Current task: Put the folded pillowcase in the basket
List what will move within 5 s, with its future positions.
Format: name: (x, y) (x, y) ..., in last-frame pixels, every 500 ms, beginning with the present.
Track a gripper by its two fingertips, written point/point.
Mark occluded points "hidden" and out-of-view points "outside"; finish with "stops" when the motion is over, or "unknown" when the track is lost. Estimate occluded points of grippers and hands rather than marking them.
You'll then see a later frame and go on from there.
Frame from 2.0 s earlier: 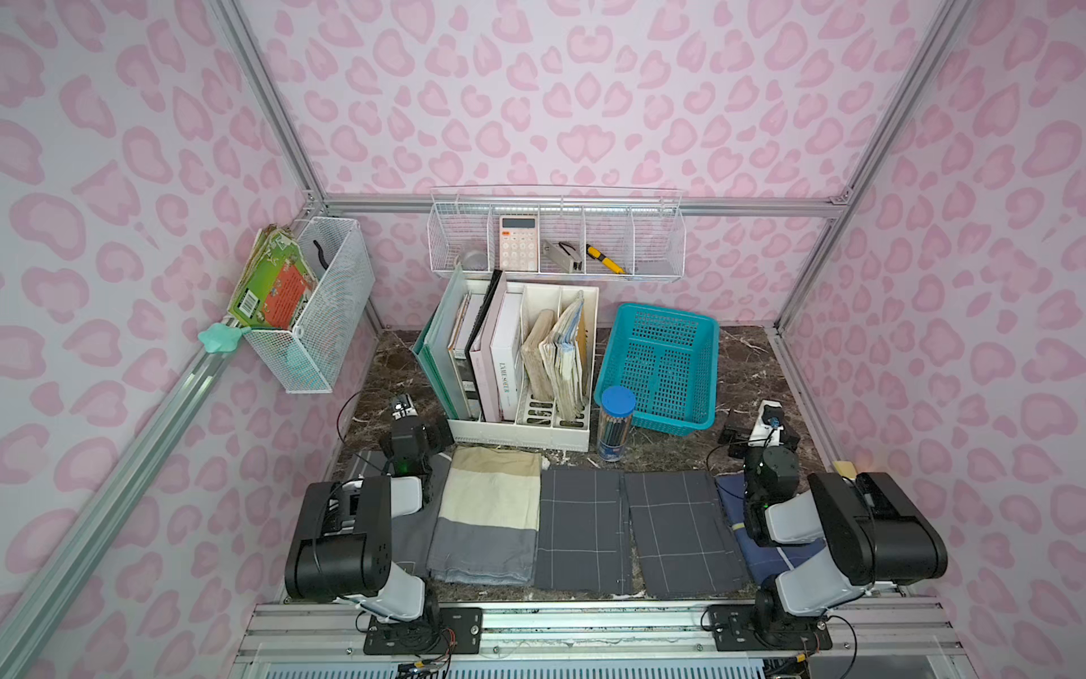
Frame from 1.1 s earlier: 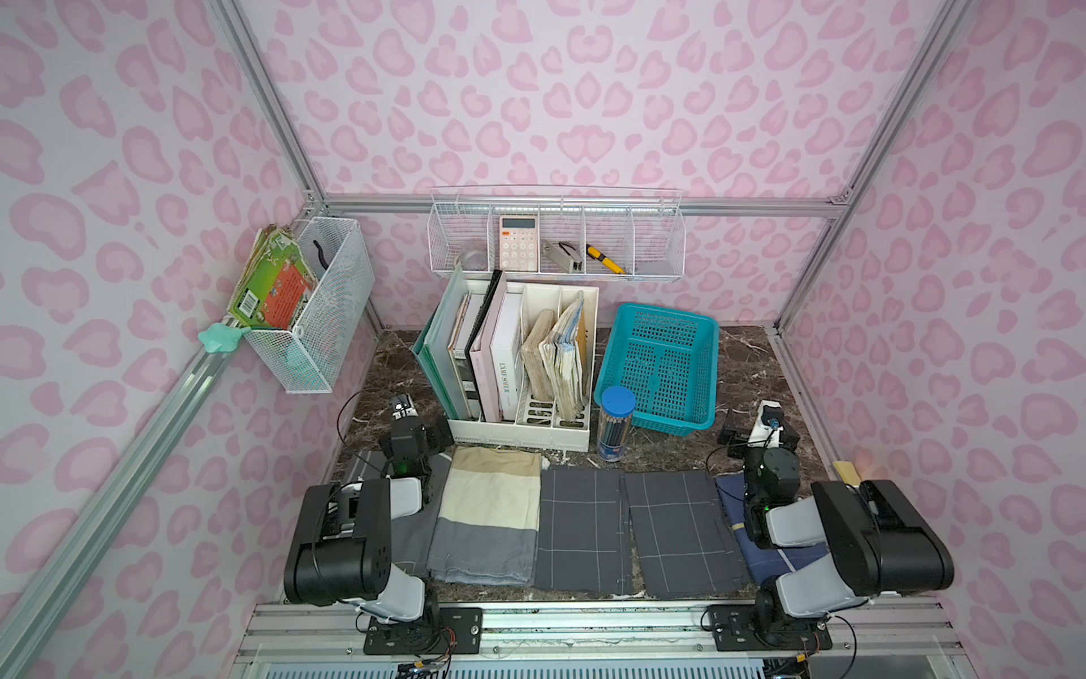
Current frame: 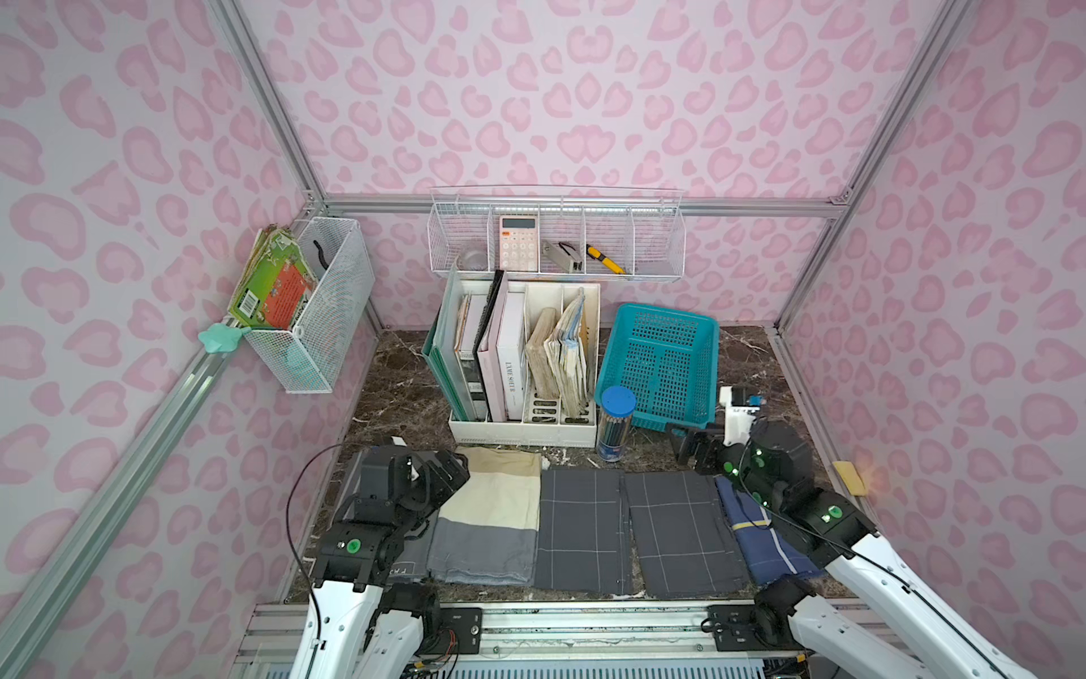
dark gray checked pillowcase: (684, 533) (684, 533) (682, 511) (682, 511) (682, 511) (682, 511) (682, 511) (682, 511) (685, 509) (702, 498) (711, 448)
robot's left gripper: (433, 491)/(467, 459) (489, 516)/(527, 493) (537, 510)/(573, 495) (607, 495)/(639, 488) (633, 506)/(662, 502) (635, 508)/(666, 504) (631, 508)/(664, 505) (639, 509)/(665, 507) (648, 509)/(655, 508) (667, 495)/(669, 495) (683, 447)/(686, 447)
robot's right gripper: (667, 425)/(706, 425) (640, 510)/(680, 512) (649, 484)/(681, 496) (685, 467)/(720, 482) (693, 484)/(720, 498) (692, 484)/(721, 499) (699, 488)/(726, 502) (693, 486)/(716, 497) (700, 495)/(708, 499) (712, 481)/(714, 482) (736, 432)/(739, 433)

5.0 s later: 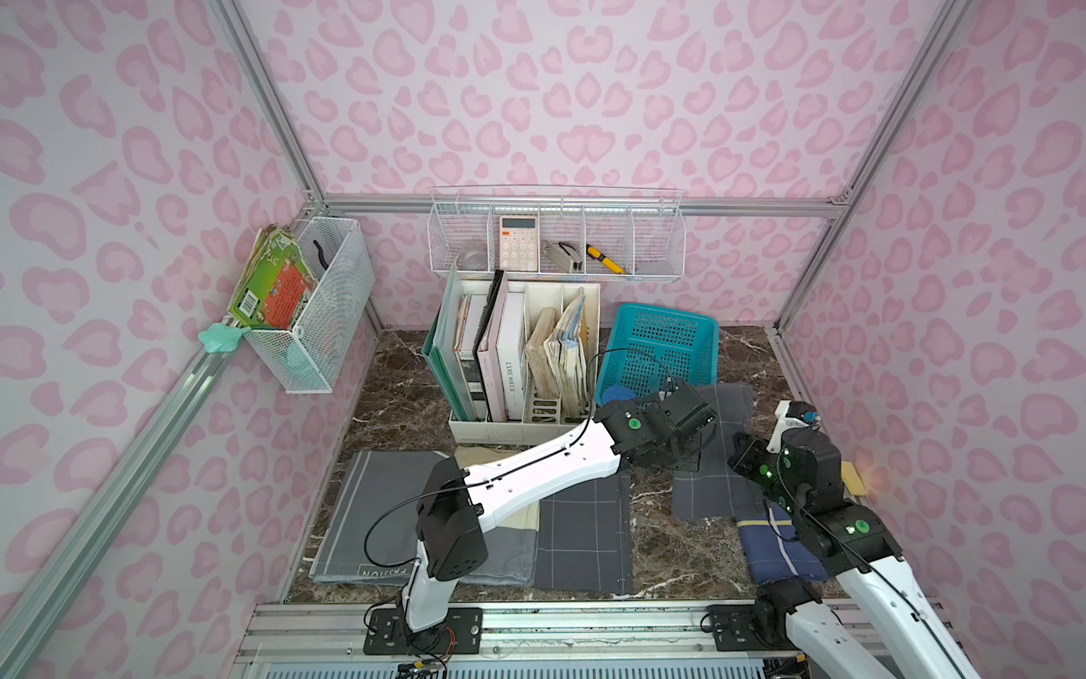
dark gray checked pillowcase: (713, 452) (693, 398) (675, 366) (663, 362) (658, 368) (657, 374) (658, 381) (660, 384) (672, 385) stops
robot's left gripper: (682, 452)/(684, 452) (666, 376)/(668, 376) (649, 343)/(651, 344) (644, 335)/(646, 335) (640, 348)/(642, 348) (634, 355)/(645, 356) (637, 336)/(657, 339) (643, 328)/(667, 333) (646, 329)/(672, 335) (594, 366)/(633, 374) (519, 445)/(562, 445)
robot's right gripper: (735, 436)/(737, 437) (727, 385)/(730, 386) (703, 360)/(706, 361) (693, 355)/(696, 356) (687, 363)/(689, 363) (682, 371)/(685, 372) (677, 378)/(680, 379) (676, 380)/(678, 381) (691, 374)/(710, 382) (677, 366)/(710, 372) (629, 471)/(665, 461)

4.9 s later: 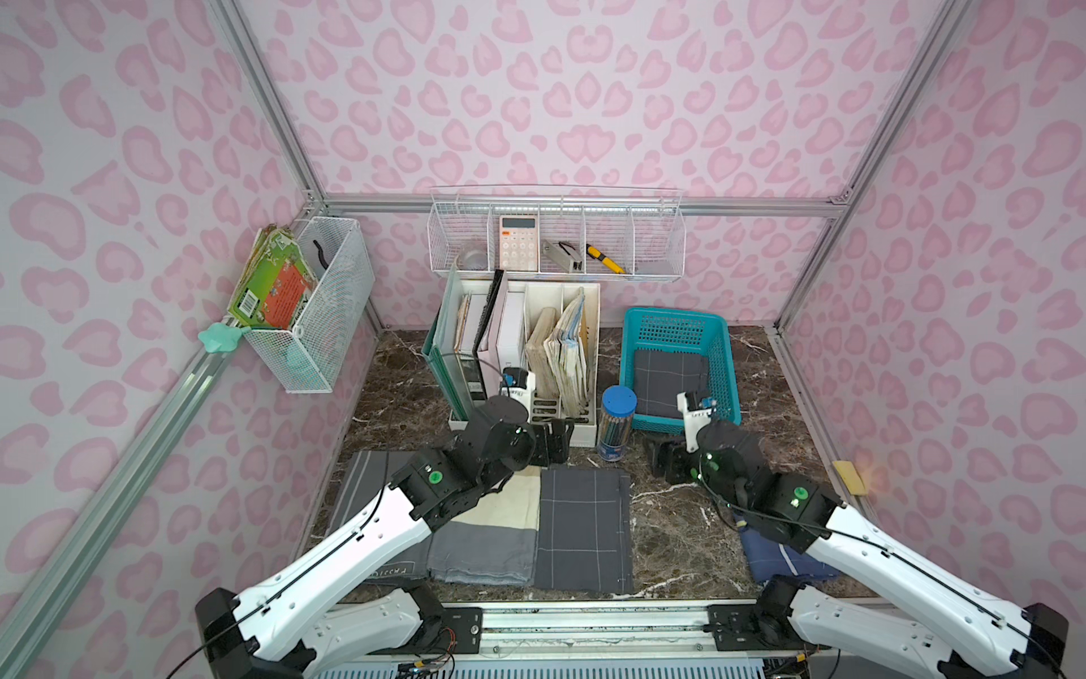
dark gray checked pillowcase: (582, 530) (582, 530) (586, 530) (616, 530) (630, 530) (630, 530) (632, 530) (648, 519) (675, 493) (696, 453) (701, 397)
robot's left gripper: (530, 421)/(572, 424) (503, 496)/(546, 487) (487, 512)/(531, 500) (529, 517)/(569, 513) (563, 514)/(601, 512) (577, 517)/(610, 514) (594, 515)/(605, 513) (616, 512)/(619, 513) (641, 486)/(645, 487) (658, 445)/(662, 446) (669, 383)/(673, 383)
robot's right gripper: (644, 440)/(680, 434) (590, 534)/(626, 517) (577, 542)/(614, 527) (618, 537)/(656, 528) (652, 533)/(681, 536) (654, 526)/(680, 533) (654, 529)/(661, 530) (663, 512)/(665, 513) (688, 480)/(690, 481) (718, 441)/(721, 442) (735, 393)/(738, 394)

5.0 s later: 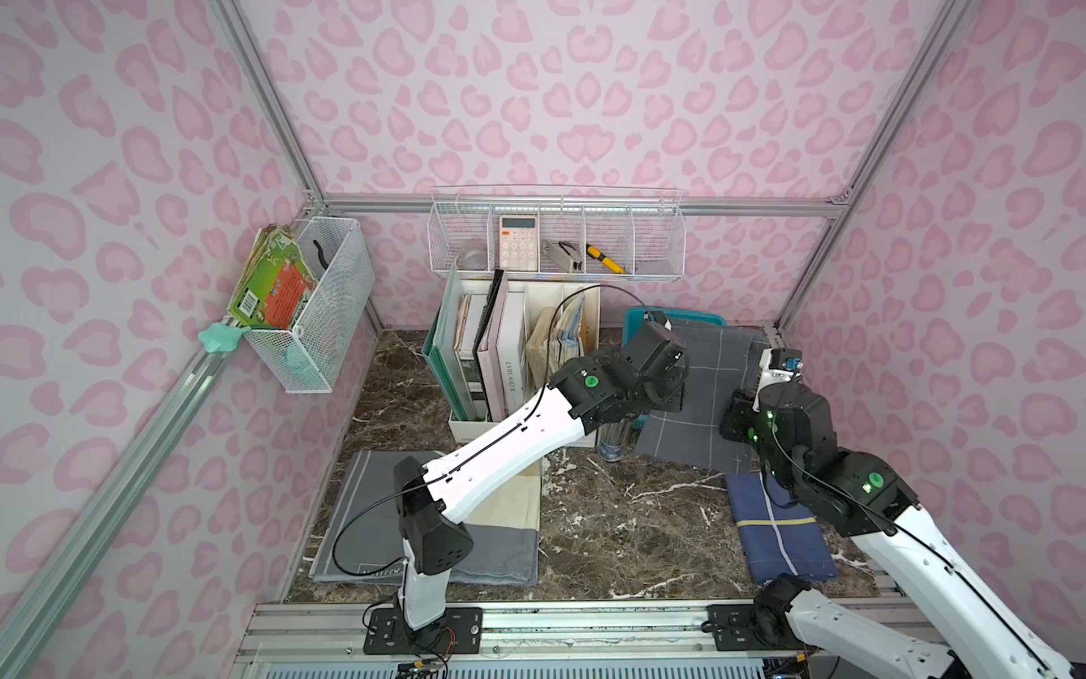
dark gray checked pillowcase: (701, 397) (693, 372) (687, 354) (682, 359) (679, 365) (677, 370) (674, 379) stops
robot's left gripper: (669, 383)/(673, 383) (666, 349)/(670, 350) (660, 338)/(663, 338) (656, 349)/(659, 349) (654, 356)/(657, 357) (649, 356)/(663, 357) (652, 330)/(672, 332) (662, 323)/(687, 327) (602, 338)/(640, 345) (483, 404)/(529, 403) (393, 464)/(447, 449)
robot's right gripper: (735, 393)/(738, 394) (725, 353)/(728, 353) (716, 343)/(718, 344) (708, 352)/(710, 352) (701, 364)/(703, 364) (698, 369)/(700, 369) (693, 372)/(700, 374) (683, 352)/(715, 360) (678, 341)/(720, 347) (621, 409)/(665, 395) (539, 489)/(577, 458)

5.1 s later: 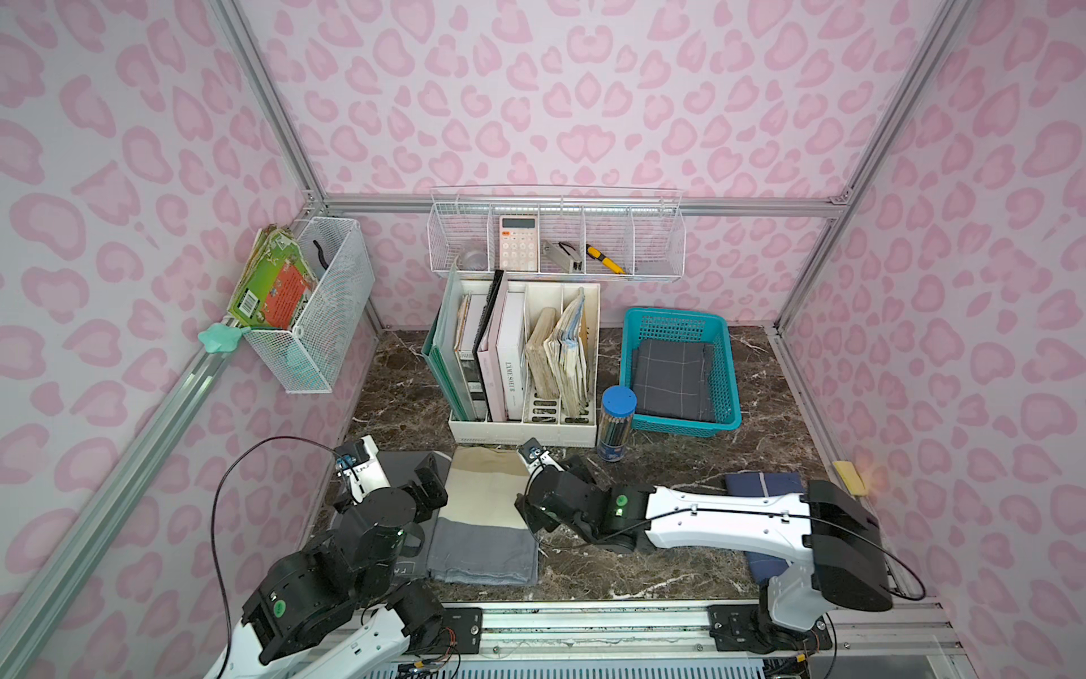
beige and gray striped pillowcase: (487, 516) (487, 516) (497, 516) (541, 520) (545, 522) (546, 523) (552, 521) (553, 521) (553, 521) (550, 518) (539, 497)
robot's left gripper: (381, 475)/(435, 456) (365, 496)/(417, 473) (368, 496)/(421, 473) (418, 490)/(470, 477) (462, 511)/(507, 498) (474, 521)/(515, 506) (473, 528)/(515, 511) (485, 526)/(522, 511) (502, 526)/(518, 519) (510, 518)/(513, 517) (502, 503)/(504, 502)
robot's right gripper: (520, 495)/(557, 464) (499, 508)/(532, 477) (517, 513)/(548, 484) (564, 520)/(598, 497) (580, 510)/(615, 494) (577, 519)/(605, 511) (599, 512)/(607, 510) (580, 517)/(603, 510) (593, 515)/(595, 514) (584, 511)/(586, 510) (564, 485)/(566, 484)

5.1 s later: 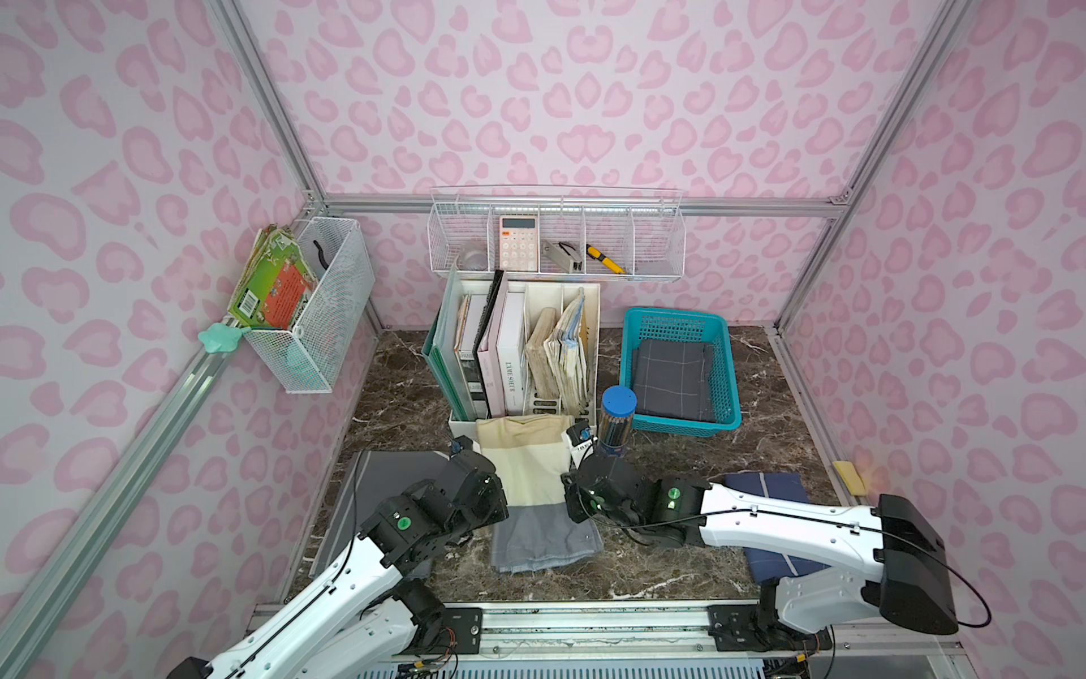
beige and gray striped pillowcase: (536, 492) (574, 441) (611, 390) (649, 350) (684, 350) (701, 352) (688, 359) (679, 364) (675, 368) (673, 373) (672, 377)
robot's left gripper: (500, 497)/(503, 497) (513, 464)/(515, 463) (554, 405)/(556, 405) (613, 344)/(616, 344) (659, 326)/(662, 326) (659, 353)/(661, 353) (652, 355)/(654, 355) (649, 360)/(651, 360) (645, 362)/(646, 362) (637, 363)/(652, 363) (646, 343)/(666, 343)
robot's right gripper: (562, 477)/(564, 476) (580, 436)/(582, 435) (633, 384)/(636, 383) (696, 340)/(699, 340) (746, 334)/(748, 335) (746, 353)/(747, 354) (722, 353)/(724, 353) (711, 358)/(712, 359) (706, 364)/(707, 365) (697, 362)/(713, 369) (696, 351)/(715, 359)

